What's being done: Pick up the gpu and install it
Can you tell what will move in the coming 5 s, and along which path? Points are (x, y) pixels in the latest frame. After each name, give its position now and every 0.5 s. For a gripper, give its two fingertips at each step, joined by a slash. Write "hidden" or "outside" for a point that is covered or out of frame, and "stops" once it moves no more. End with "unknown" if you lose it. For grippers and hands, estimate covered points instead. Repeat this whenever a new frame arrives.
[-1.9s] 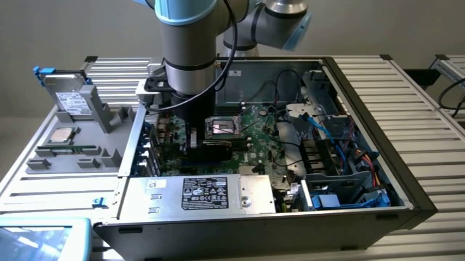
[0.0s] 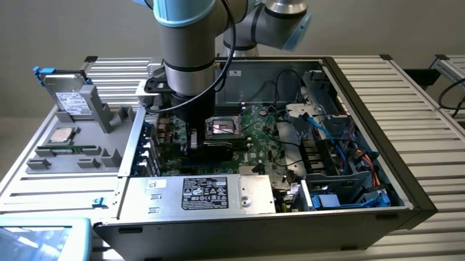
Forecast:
black graphics card: (196, 152) (196, 152) (196, 152) (196, 150) (196, 147) (201, 142) stops
gripper: (199, 151)/(199, 158) (199, 151)/(199, 158) (199, 151)/(199, 158) (199, 150)/(199, 157) (200, 145)/(200, 152) (206, 140)/(206, 147) (208, 136)/(208, 143) (208, 136)/(208, 143) (208, 138)/(208, 145) (208, 141)/(208, 148) (208, 143)/(207, 149)

